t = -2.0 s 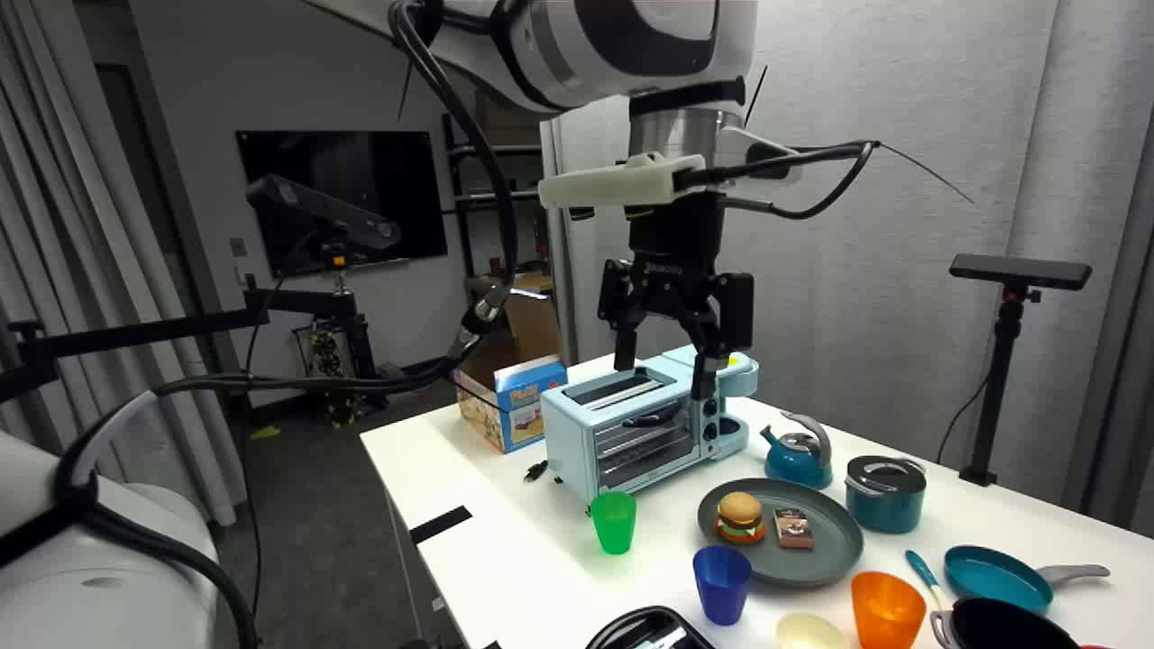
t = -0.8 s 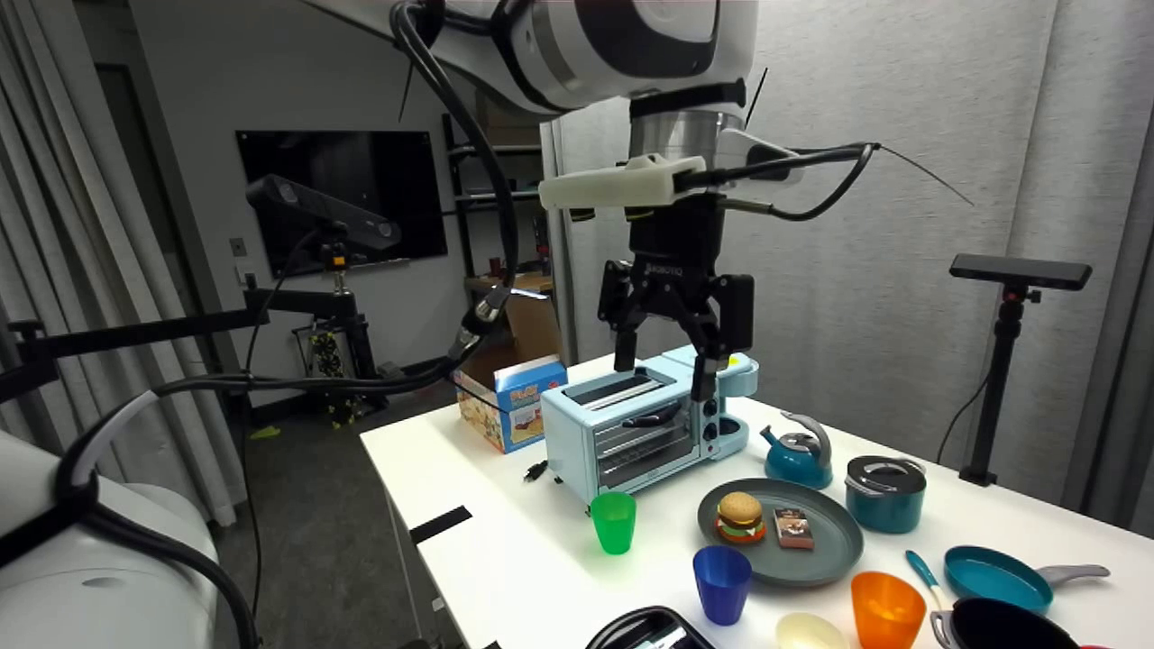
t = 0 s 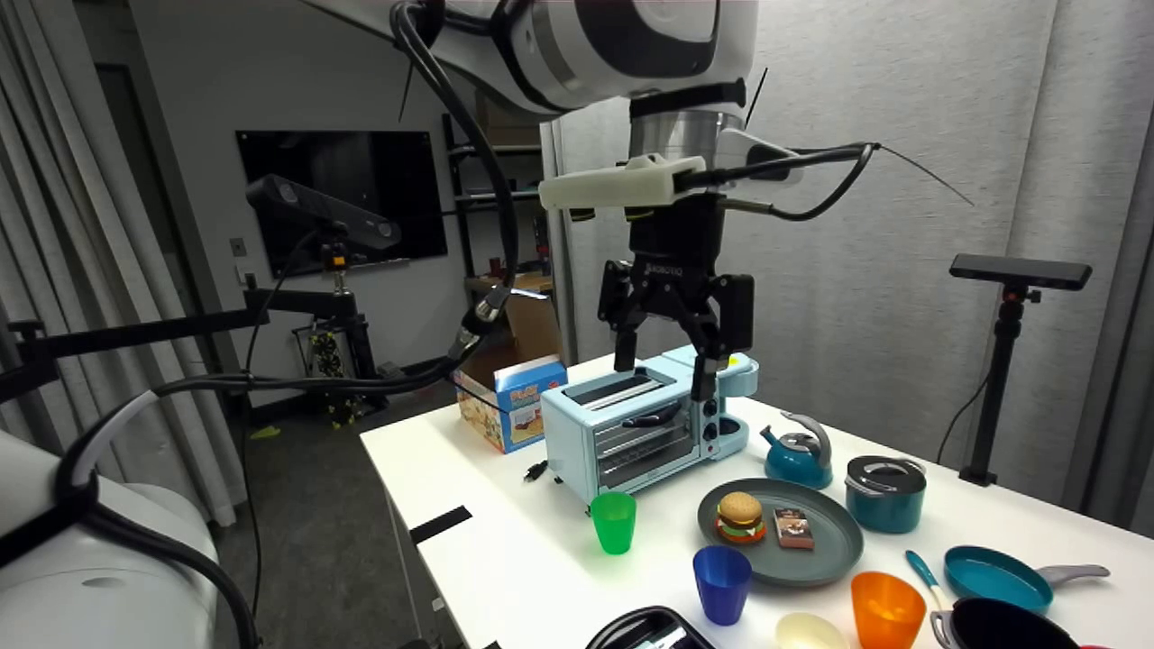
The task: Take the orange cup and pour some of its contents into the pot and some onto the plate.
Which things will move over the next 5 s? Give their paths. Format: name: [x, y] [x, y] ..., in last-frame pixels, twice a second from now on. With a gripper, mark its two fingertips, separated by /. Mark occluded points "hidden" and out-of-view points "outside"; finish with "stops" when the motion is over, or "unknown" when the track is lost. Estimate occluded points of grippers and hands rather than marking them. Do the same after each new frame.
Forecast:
gripper: [705, 399]/[632, 373] [709, 397]/[637, 371] [784, 369]/[708, 345] [917, 345]/[825, 322] [981, 393]/[886, 365] [993, 416]/[901, 387] [993, 414]/[901, 387] [993, 415]/[900, 388] [964, 447]/[877, 416] [993, 486]/[897, 448] [982, 564]/[882, 515]

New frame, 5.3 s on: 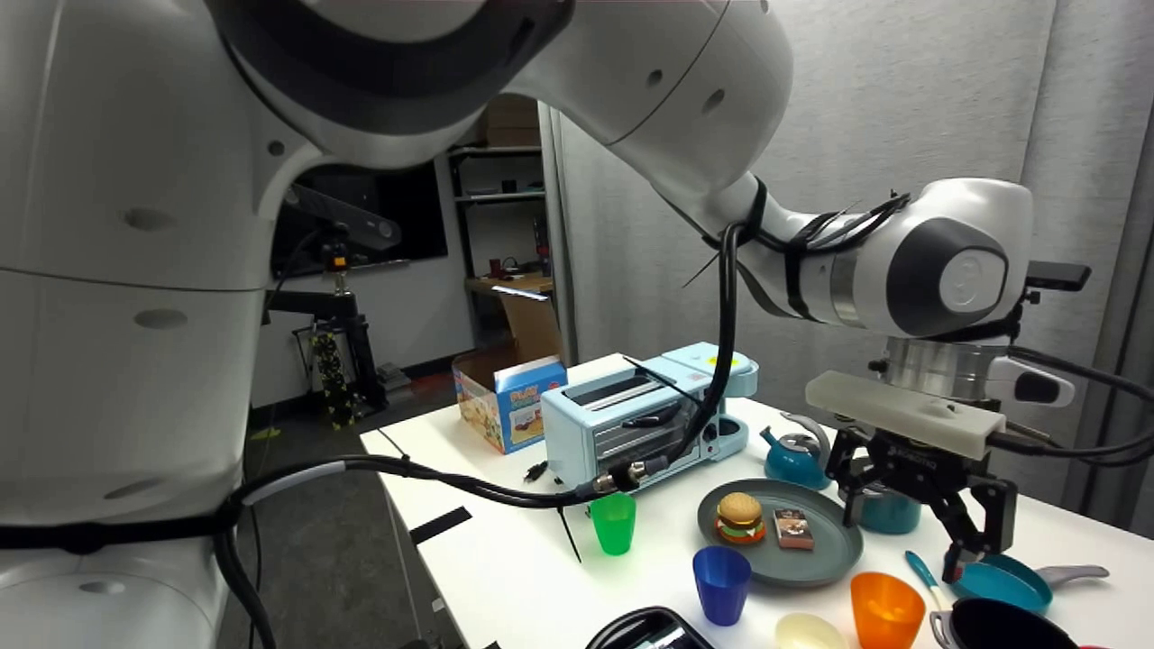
gripper: [953, 580]/[858, 531] [919, 568]/[833, 524] [921, 573]/[834, 530] [955, 647]/[859, 600] outside/[915, 602] outside/[924, 604] outside/[924, 602] outside/[924, 602] [1027, 644]/[916, 598] [965, 623]/[871, 582] [925, 615]/[845, 571]

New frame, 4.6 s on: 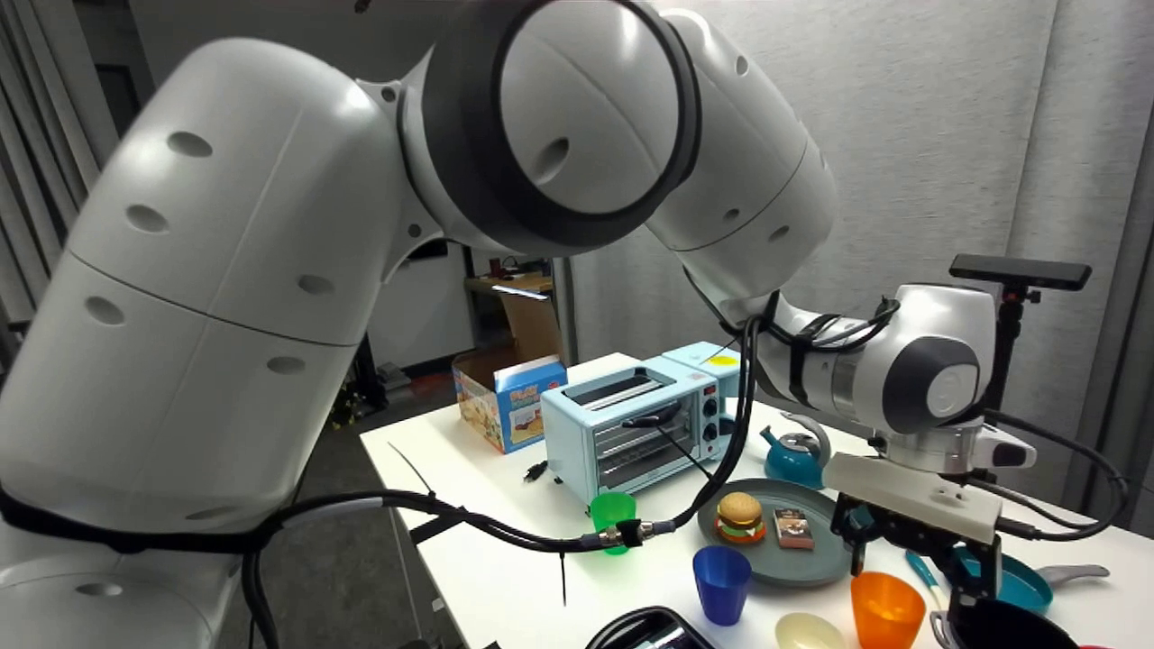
orange cup: [887, 611] [887, 611] [886, 611] [884, 611] [884, 609] [885, 609] [887, 609] [867, 590] [869, 558] [934, 543] [993, 548]
yellow toy fry: hidden hidden hidden hidden hidden hidden hidden hidden hidden [935, 550] [995, 555]
gripper: [954, 618]/[864, 578] [922, 618]/[843, 572] [912, 631]/[838, 582] [910, 635]/[838, 585] [919, 626]/[847, 577] [921, 627]/[849, 579] [921, 625]/[862, 585] [893, 606]/[839, 569] [896, 569]/[842, 535] [970, 557]/[905, 518] [1042, 555]/[963, 520]

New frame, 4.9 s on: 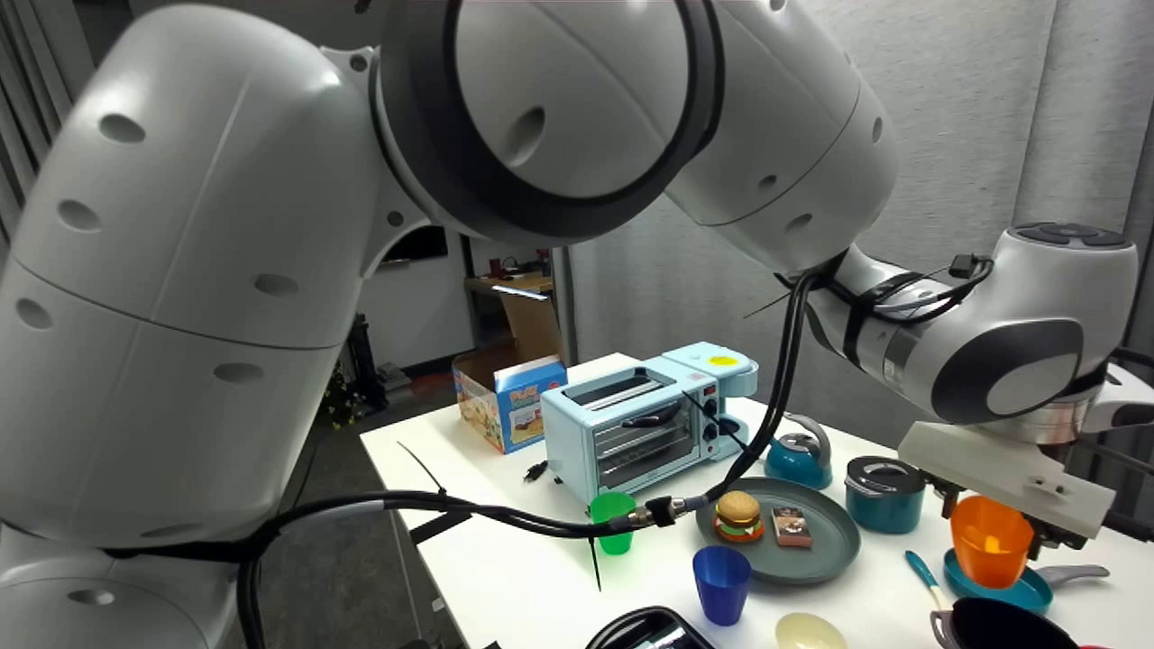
orange cup: [990, 543] [1014, 581] [1030, 603] [1036, 601] [1042, 599] [1061, 580] [1062, 576] [1059, 552] [1055, 525] [1074, 504] [1086, 465]
yellow toy fry: [992, 550] [1017, 588] [1031, 611] hidden hidden hidden hidden hidden hidden hidden [1069, 532]
gripper: [1031, 554]/[954, 519] [1083, 583]/[994, 554] [1074, 612]/[985, 586] [1069, 579]/[983, 563] [1062, 578]/[978, 568] [1089, 565]/[1002, 560] [1098, 584]/[1009, 581] [1057, 541]/[977, 543] [1077, 521]/[995, 525] [1101, 514]/[1016, 520] [1110, 459]/[1026, 469]

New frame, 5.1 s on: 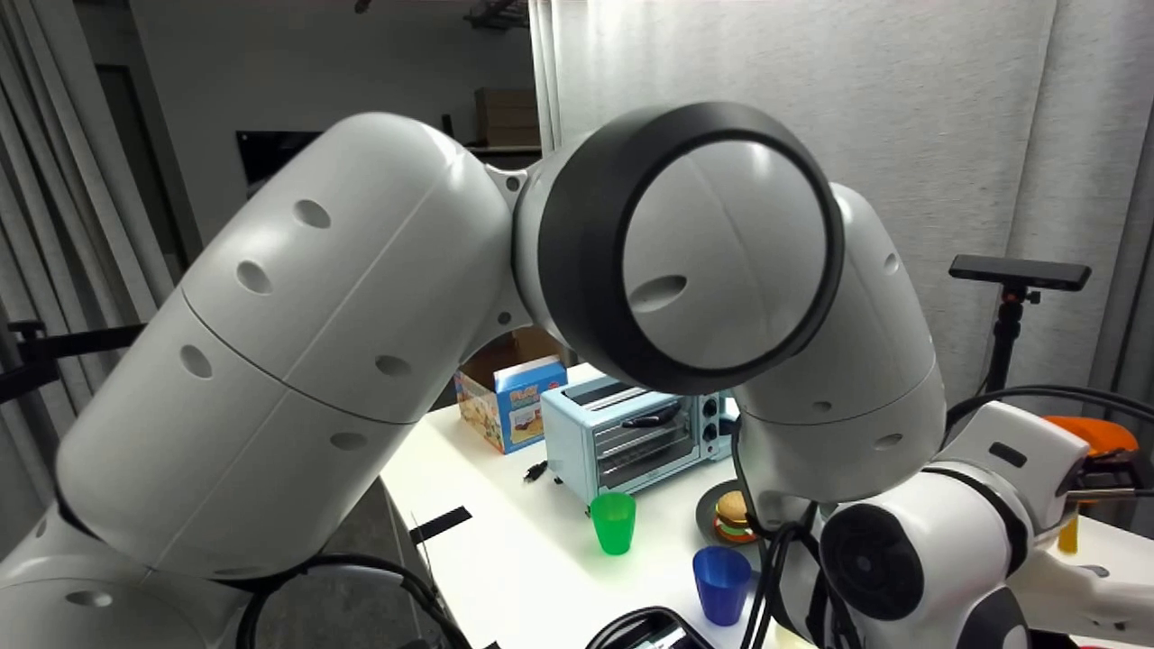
orange cup: [1087, 460] [1092, 460] [1089, 479] [1094, 484] [1100, 486] [1086, 494] [1065, 503] [1032, 506] [1007, 496] [954, 517] [905, 512]
gripper: [1111, 458]/[1027, 467] [1114, 462]/[1029, 468] [1114, 482]/[1029, 486] [1132, 492]/[1044, 494] [1133, 490]/[1046, 493] [1138, 508]/[1048, 504] [1093, 514]/[1013, 502] [1058, 514]/[987, 492] [1058, 514]/[991, 480] [986, 538]/[929, 501] [934, 527]/[882, 499]

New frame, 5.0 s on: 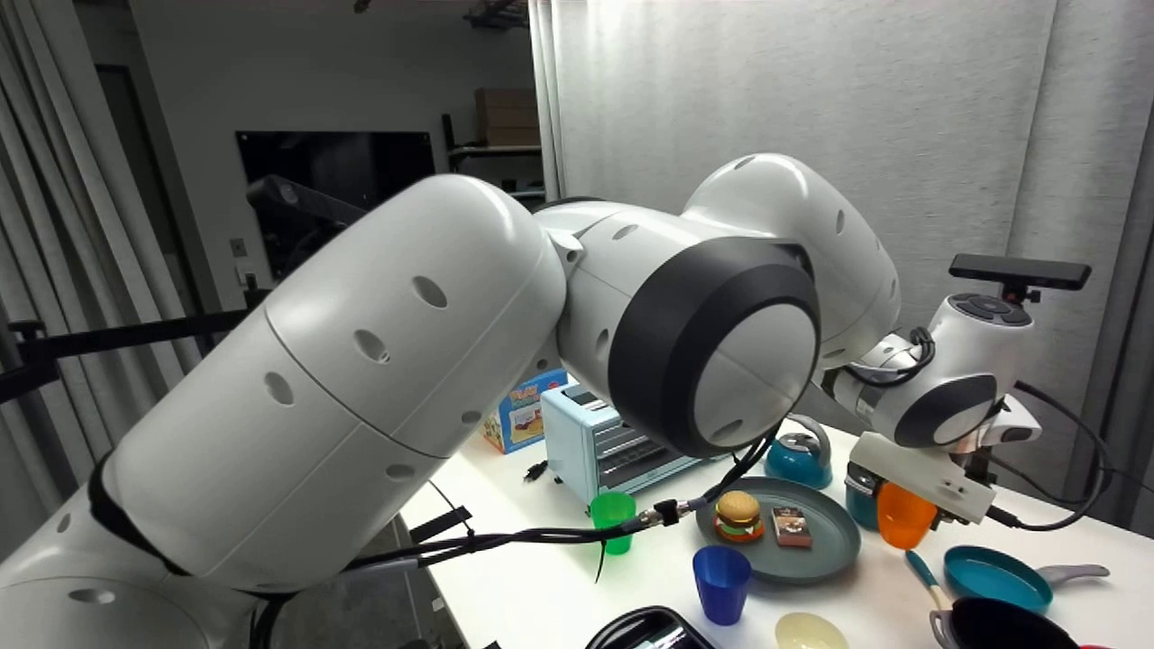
orange cup: [905, 512] [882, 493] [832, 489] [814, 474] [837, 446] hidden hidden [887, 427] [884, 412] [876, 391] [871, 373]
gripper: [934, 527]/[882, 499] [910, 495]/[859, 475] [858, 490]/[812, 474] [836, 473]/[791, 462] [848, 437]/[803, 435] [910, 428]/[862, 438] [913, 432]/[866, 445] [901, 406]/[857, 424] [892, 395]/[856, 423] [875, 371]/[848, 405] [866, 347]/[849, 386]

